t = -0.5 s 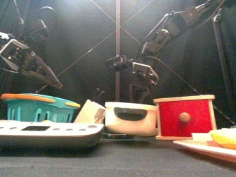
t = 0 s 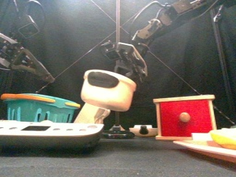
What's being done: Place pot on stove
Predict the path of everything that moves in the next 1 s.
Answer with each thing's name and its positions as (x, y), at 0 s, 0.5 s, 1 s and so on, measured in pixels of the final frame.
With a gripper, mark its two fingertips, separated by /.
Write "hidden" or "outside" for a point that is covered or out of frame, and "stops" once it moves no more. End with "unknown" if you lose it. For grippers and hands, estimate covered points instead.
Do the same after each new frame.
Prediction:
cream pot with dark handles: (108, 91) (73, 93) (59, 96)
left gripper: (52, 82)/(54, 80) (46, 81)/(49, 78) (46, 81)/(48, 78)
right gripper: (118, 89)/(122, 90) (87, 93)/(91, 95) (76, 97)/(80, 99)

